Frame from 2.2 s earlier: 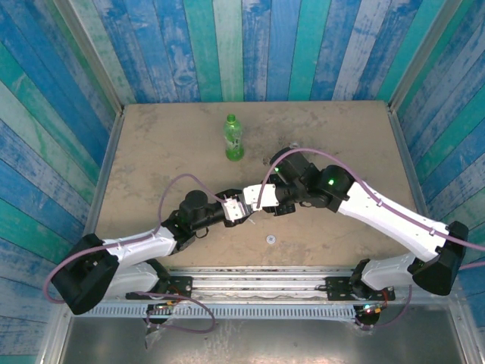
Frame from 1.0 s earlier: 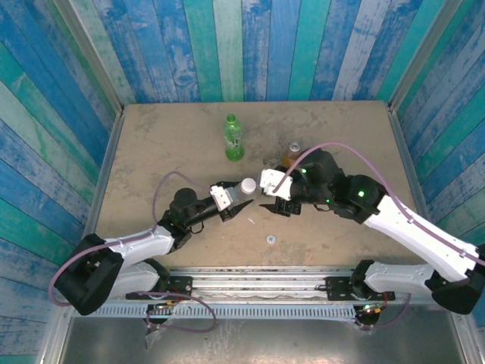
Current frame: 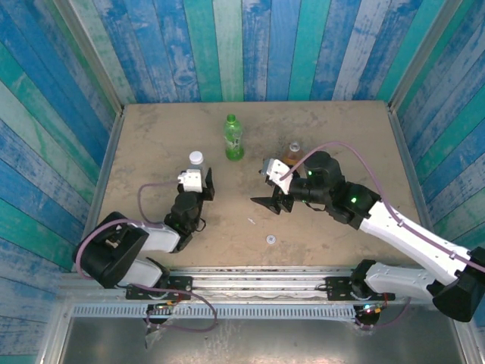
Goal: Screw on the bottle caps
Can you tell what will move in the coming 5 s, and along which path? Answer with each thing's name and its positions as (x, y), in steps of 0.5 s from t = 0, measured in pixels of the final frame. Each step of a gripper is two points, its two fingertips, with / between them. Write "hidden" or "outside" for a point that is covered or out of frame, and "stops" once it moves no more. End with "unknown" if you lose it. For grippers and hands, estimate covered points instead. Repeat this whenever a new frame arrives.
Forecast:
clear bottle: (199, 177) (186, 178) (177, 179) (181, 180) stops
large white cap: (196, 158) (180, 160) (169, 162) (175, 162) stops
red and gold label bottle: (291, 163) (291, 163) (291, 163) (291, 163) (291, 163) (291, 163) (291, 163) (291, 163) (291, 165) (287, 173) (276, 184)
robot's left gripper: (193, 169)/(209, 170) (169, 178)/(183, 171) (168, 176)/(185, 168) (166, 179)/(191, 169) (167, 177)/(191, 168) (162, 174)/(186, 164) (165, 165)/(193, 161) (201, 157)/(226, 168) (232, 162)/(252, 181) (253, 168)/(271, 188) (260, 170)/(277, 189)
robot's right gripper: (252, 198)/(260, 174) (251, 200)/(258, 176) (251, 201)/(259, 177) (251, 200)/(259, 176) (252, 197)/(261, 173) (257, 184)/(273, 160) (286, 154)/(308, 143) (288, 143)/(300, 138) (290, 143)/(297, 140) (288, 149)/(294, 146) (275, 165)/(280, 161)

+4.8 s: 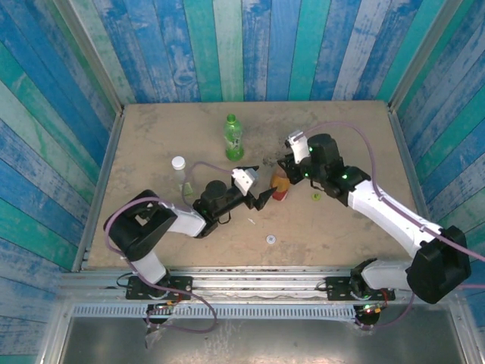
red and gold label bottle: (282, 182) (266, 187) (265, 189) (260, 196) (255, 200) stops
small white cap: (271, 240) (271, 240) (271, 240) (271, 240) (271, 240) (270, 239) (268, 239) (266, 238) (265, 236) (262, 220) (259, 197)
robot's left gripper: (259, 168)/(276, 188) (262, 172)/(277, 189) (265, 176)/(275, 187) (260, 182)/(269, 194) (257, 188)/(263, 201) stops
robot's right gripper: (280, 162)/(286, 158) (264, 172)/(270, 167) (262, 173)/(270, 167) (267, 182)/(282, 168) (276, 233)/(287, 217) (274, 251)/(282, 239) (266, 247)/(273, 239) (263, 243)/(269, 236) (265, 243)/(270, 237) (260, 226)/(265, 220) (261, 200)/(266, 194)

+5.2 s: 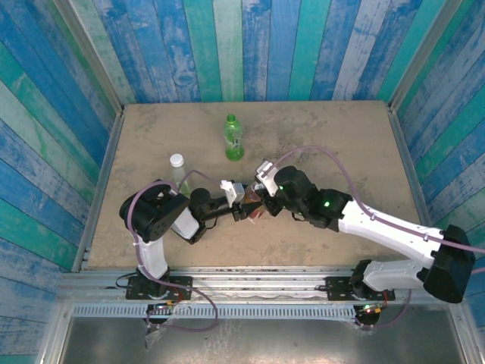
robot's right gripper: (257, 191)/(263, 185) (254, 187)/(259, 181) (254, 187)/(260, 181) (253, 188)/(261, 181) (255, 185)/(264, 177) (256, 181)/(259, 179) (255, 183)/(258, 180) (254, 182)/(257, 179) (257, 183)/(260, 179) (255, 184)/(258, 181) (253, 188)/(261, 180)

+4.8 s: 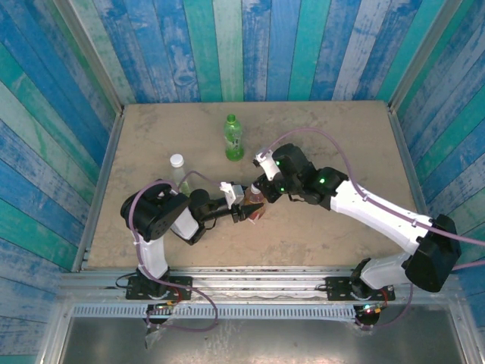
robot's right gripper: (255, 185)/(259, 181) (258, 183)/(266, 177) (257, 187)/(262, 184) (259, 188)/(261, 186) (262, 191)/(264, 190) (260, 189)/(265, 187) (257, 186)/(260, 185) (263, 197)/(266, 195) (256, 184)/(260, 182) (264, 195)/(266, 194) (259, 186)/(264, 183)

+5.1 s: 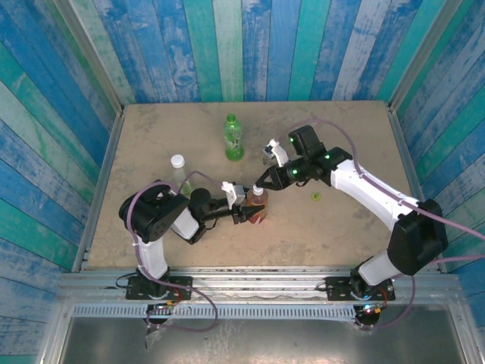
red and gold label bottle: (258, 206) (254, 203) (250, 201) (246, 199) (242, 202) (238, 204) (236, 196) (235, 197) stops
small white cap: (258, 189) (257, 191) (257, 194) (256, 196) hidden hidden (248, 191) (246, 192) (246, 195) hidden hidden
robot's left gripper: (258, 192)/(263, 206) (259, 193)/(263, 208) (256, 192)/(261, 207) (249, 192)/(255, 209) (245, 196)/(251, 212) (245, 195)/(250, 211) (240, 186)/(248, 201) (238, 186)/(245, 201) (239, 192)/(245, 207) (240, 193)/(246, 209) (238, 187)/(245, 203)
robot's right gripper: (257, 185)/(260, 183) (262, 195)/(265, 193) (262, 199)/(269, 187) (265, 215)/(262, 194) (256, 207)/(253, 194) (254, 206)/(252, 196) (247, 195)/(252, 190) (257, 208)/(258, 186) (251, 205)/(246, 190) (249, 203)/(245, 195) (244, 198)/(246, 189)

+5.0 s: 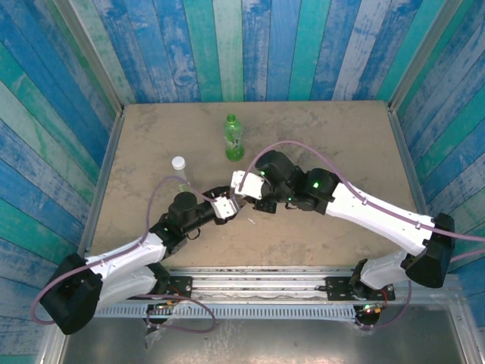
robot's right gripper: (245, 198)/(246, 189) (242, 201)/(250, 186) (252, 205)/(247, 190) (246, 202)/(244, 194) (241, 197)/(245, 191) (253, 210)/(253, 190) (249, 202)/(247, 190) (248, 200)/(246, 191) (248, 201)/(246, 191) (246, 201)/(247, 192) (247, 197)/(253, 193)

